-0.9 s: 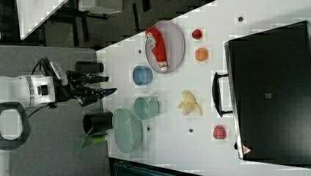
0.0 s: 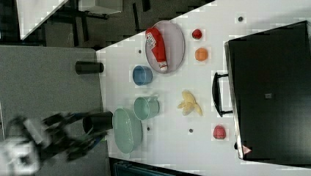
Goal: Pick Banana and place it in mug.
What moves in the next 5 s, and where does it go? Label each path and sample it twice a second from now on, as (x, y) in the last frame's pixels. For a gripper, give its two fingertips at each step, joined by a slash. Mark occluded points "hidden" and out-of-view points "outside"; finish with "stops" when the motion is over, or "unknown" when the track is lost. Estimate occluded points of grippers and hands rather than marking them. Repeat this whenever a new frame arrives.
yellow peeled toy banana: (190, 103) (190, 103) (190, 103) (189, 103) (187, 102) (174, 103) (142, 109) (109, 114) (115, 116) (124, 117) (138, 114)
black robot gripper: (99, 115)/(107, 133) (151, 112)/(165, 125) (178, 108)/(183, 110) (188, 104)/(191, 104) (189, 103)/(192, 103) (178, 105)/(181, 105) (146, 111)/(149, 111) (114, 116)/(117, 116) (117, 117)/(122, 119) (121, 117)/(130, 121) (132, 112)/(142, 119)

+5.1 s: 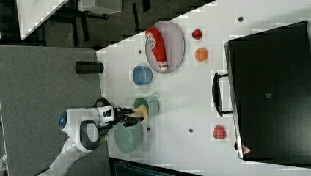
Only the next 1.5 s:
yellow peeled toy banana: (141, 113) (144, 109) stops
black robot gripper: (135, 111)/(144, 119) (116, 102)/(127, 113) (105, 97)/(116, 114) (102, 94)/(111, 120)

